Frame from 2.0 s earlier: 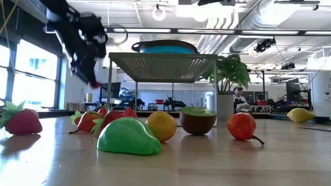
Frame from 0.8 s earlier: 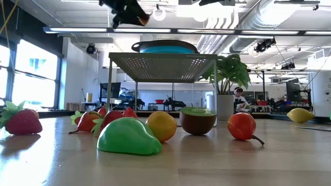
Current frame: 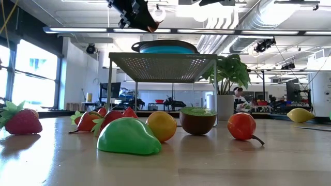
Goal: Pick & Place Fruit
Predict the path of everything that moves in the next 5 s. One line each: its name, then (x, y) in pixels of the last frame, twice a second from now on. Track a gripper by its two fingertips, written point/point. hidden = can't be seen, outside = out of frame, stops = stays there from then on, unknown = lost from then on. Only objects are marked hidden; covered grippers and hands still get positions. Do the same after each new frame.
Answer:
robot's left gripper: (154, 26)/(157, 23) (160, 36)/(164, 34) (159, 37)/(165, 34) (152, 25)/(158, 21) (140, 5)/(141, 4) (133, 1)/(133, 1) (132, 2)/(132, 2) (131, 4)/(131, 3) (129, 5)/(130, 4) outside outside
robot's right gripper: outside/(200, 5) outside/(201, 5) outside/(201, 5) outside/(199, 4) outside (245, 6)/(259, 19) (291, 28)/(313, 33) outside (314, 55)/outside (296, 55)/(325, 55) (302, 53)/outside

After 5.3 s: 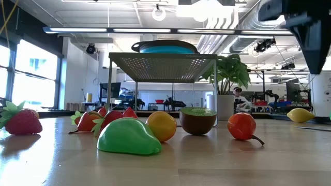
green toy fruit piece: hidden (329, 111) (325, 109) (320, 100) (315, 85) (305, 67) (270, 31) (223, 5) (190, 2) (180, 5) (174, 14)
red toy fruit half: hidden (330, 119) (328, 120) (328, 119) (326, 120) (324, 121) (324, 121) (323, 124) (324, 122) stops
robot's right gripper: (317, 75)/outside outside (327, 119)/outside outside outside (319, 82)/(322, 82) (276, 45)/(278, 47) (225, 11)/(226, 13) (187, 7)/(188, 9) (176, 11)/(176, 12) (173, 14)/(173, 15)

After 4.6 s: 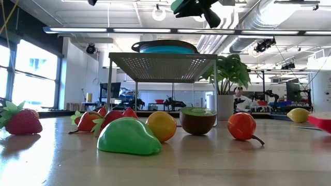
green toy fruit piece: (178, 5) (173, 16) (169, 22) hidden hidden hidden hidden hidden hidden hidden hidden
robot's left gripper: outside outside outside outside outside outside outside outside outside stops
robot's right gripper: (176, 12)/(176, 14) (172, 17)/(173, 18) (166, 44)/(167, 44) (162, 53)/(164, 53) (162, 47)/(168, 47) (173, 15)/(178, 18) (207, 2)/(210, 9) (256, 8)/(257, 17) (293, 24)/(284, 41) (308, 82)/(309, 93) (304, 96)/outside

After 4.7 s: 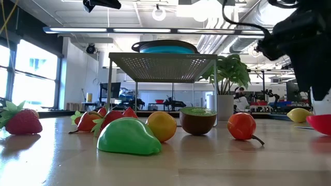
red toy fruit half: (324, 123) (324, 124) (324, 124) (324, 124) (324, 121) (322, 114) (300, 79) (250, 27) (206, 1) (193, 2) (183, 5)
robot's left gripper: (121, 1)/(121, 0) (121, 1)/(121, 1) (120, 2)/(120, 2) (118, 5)/(118, 5) (118, 5)/(118, 5) (118, 5)/(118, 5) (118, 5)/(118, 5) (119, 4)/(119, 3) outside outside outside
robot's right gripper: (304, 93)/(319, 102) (300, 95)/outside (304, 112)/outside (304, 127)/outside (312, 128)/outside (317, 124)/outside (292, 81)/(320, 95) (228, 15)/(242, 40) outside/(198, 0) outside outside/(184, 9)

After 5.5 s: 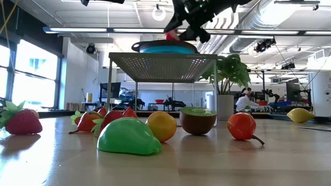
robot's right gripper: (165, 30)/(173, 39) (168, 41)/(176, 45) (165, 44)/(174, 47) (173, 17)/(182, 24) (203, 11)/(211, 22) (257, 41)/(262, 47) (264, 39)/(272, 47) (275, 30)/(289, 40) (321, 24)/outside outside outside

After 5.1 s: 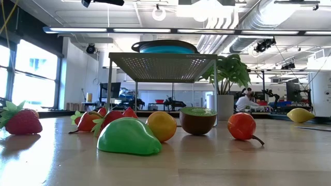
knife: (318, 129) (318, 129) (318, 129) (318, 129) (319, 129) (319, 129) hidden (305, 54) (268, 36) (221, 12) (197, 3)
robot's right gripper: outside outside outside outside outside outside outside outside (261, 22)/(262, 25) (212, 6)/(213, 9) (192, 7)/(193, 9)

